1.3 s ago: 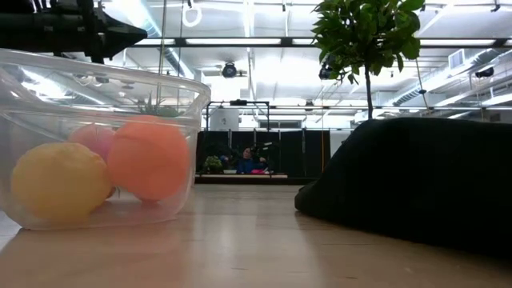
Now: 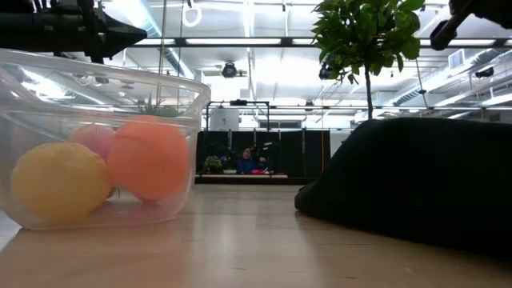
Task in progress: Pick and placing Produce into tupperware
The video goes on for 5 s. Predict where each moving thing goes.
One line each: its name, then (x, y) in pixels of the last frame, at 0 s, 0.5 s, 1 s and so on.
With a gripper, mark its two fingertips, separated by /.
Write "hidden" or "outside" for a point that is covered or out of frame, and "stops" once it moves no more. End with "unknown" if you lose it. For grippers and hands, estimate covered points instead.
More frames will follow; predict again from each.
robot's left gripper: (147, 33)/(147, 32) (147, 33)/(147, 32) (147, 34)/(147, 32) (149, 39)/(149, 38) (146, 20)/(146, 20) (147, 34)/(147, 34) (145, 47)/(145, 47) (132, 8)/(132, 8) (131, 30)/(131, 30) (132, 68)/(132, 68) (131, 73)/(130, 72)
robot's right gripper: outside outside (399, 58)/(399, 58) (397, 74)/(397, 74) stops

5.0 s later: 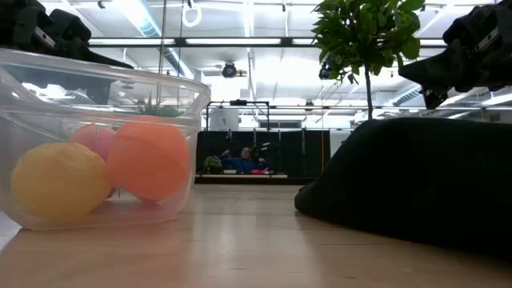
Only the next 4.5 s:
robot's left gripper: (131, 73)/(130, 72) (132, 70)/(130, 68) (132, 64)/(130, 61) stops

